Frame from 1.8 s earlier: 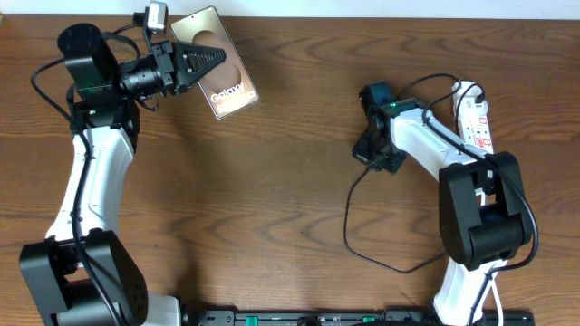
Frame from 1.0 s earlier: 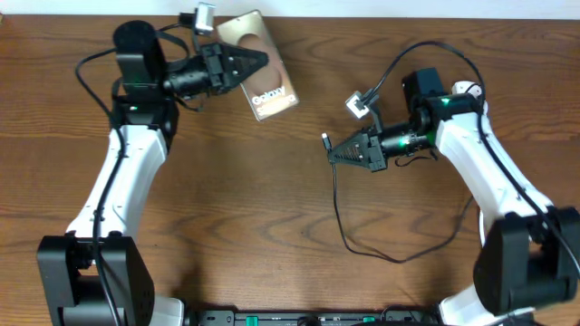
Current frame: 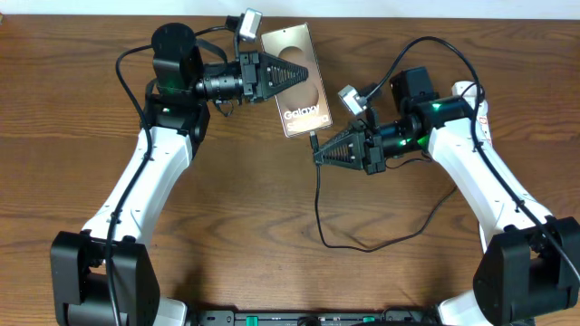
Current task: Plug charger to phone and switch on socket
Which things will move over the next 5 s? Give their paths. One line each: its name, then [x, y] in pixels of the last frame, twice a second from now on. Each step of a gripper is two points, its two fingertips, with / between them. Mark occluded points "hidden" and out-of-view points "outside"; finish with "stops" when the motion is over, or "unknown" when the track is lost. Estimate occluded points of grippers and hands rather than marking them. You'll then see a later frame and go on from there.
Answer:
Galaxy phone: [296, 80] [296, 80] [297, 79] [299, 79] [299, 81] [298, 81] [298, 80] [298, 82] [301, 88] stops
robot's left gripper: [305, 73]/[306, 73] [305, 73]/[306, 73] [305, 72]/[305, 71] [308, 72]/[308, 72] [309, 74]/[309, 74] [309, 74]/[309, 74] [309, 75]/[309, 75] [308, 75]/[308, 75] [311, 81]/[311, 81] [315, 88]/[316, 88] [312, 82]/[315, 88]
robot's right gripper: [316, 156]/[316, 156] [316, 156]/[316, 156] [316, 156]/[316, 156] [316, 155]/[316, 155] [317, 154]/[317, 154] [317, 150]/[317, 150] [315, 143]/[315, 143] [315, 141]/[314, 141] [316, 135]/[311, 123] [310, 122]/[308, 116] [307, 115]/[307, 115]

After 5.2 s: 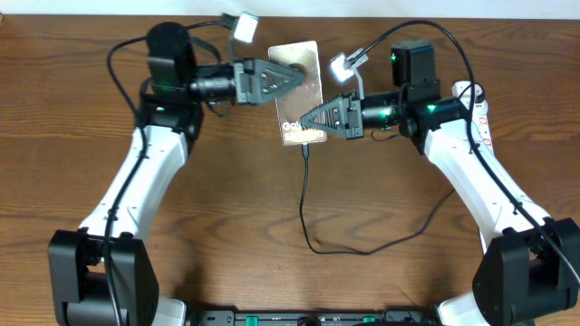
Galaxy phone: [298, 93] [305, 111] [311, 127] [312, 132] stops
black charger cable: [388, 244] [393, 260] [399, 275] [399, 275] [403, 274] [416, 266] stops
robot's left gripper: [292, 71]/[297, 74] [253, 87]/[266, 78] [236, 100]/[256, 89] stops
robot's right gripper: [305, 120]/[305, 120] [316, 127]/[316, 127] [314, 144]/[314, 144] [318, 146]/[327, 147] [321, 145]/[345, 150] [391, 84]/[439, 86] [501, 100]/[552, 117] [508, 127]/[549, 149] [493, 120]/[528, 142] [493, 113]/[528, 134] [491, 115]/[525, 137]

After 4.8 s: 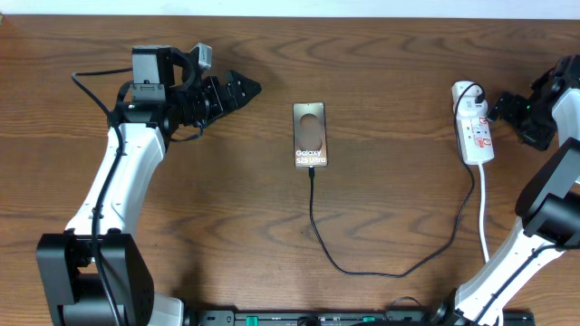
robot's right gripper: [490, 116]/[525, 138] [488, 119]/[523, 141] [484, 118]/[517, 141] [478, 131]/[511, 155] [502, 122]/[542, 144] [501, 124]/[542, 145] [501, 124]/[542, 145] [501, 124]/[542, 145] [501, 124]/[541, 145] [511, 103]/[556, 124] [448, 71]/[506, 74]

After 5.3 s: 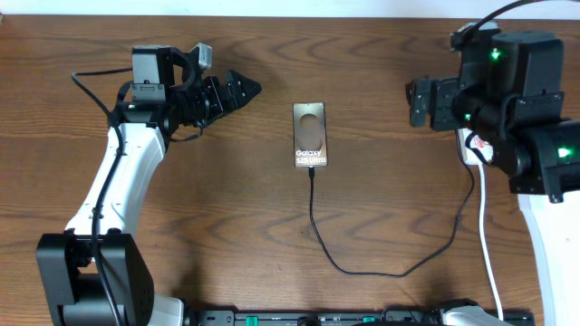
robot's left gripper: [233, 101]/[259, 87] [232, 101]/[259, 87] [233, 101]/[259, 87] [232, 102]/[259, 87] [232, 102]/[259, 87] [232, 102]/[259, 87] [230, 96]/[257, 83] [209, 80]/[245, 88] [193, 133]/[237, 163] [175, 224]/[222, 244] [137, 174]/[189, 182]
robot's right gripper: [408, 90]/[466, 83] [382, 129]/[429, 115] [383, 193]/[424, 183] [391, 197]/[436, 181] stops

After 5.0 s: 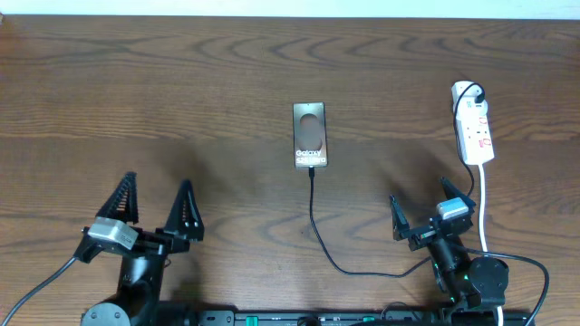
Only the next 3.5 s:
robot's left gripper: [134, 172]/[187, 180] [147, 172]/[198, 175] [155, 184]/[204, 187] stops

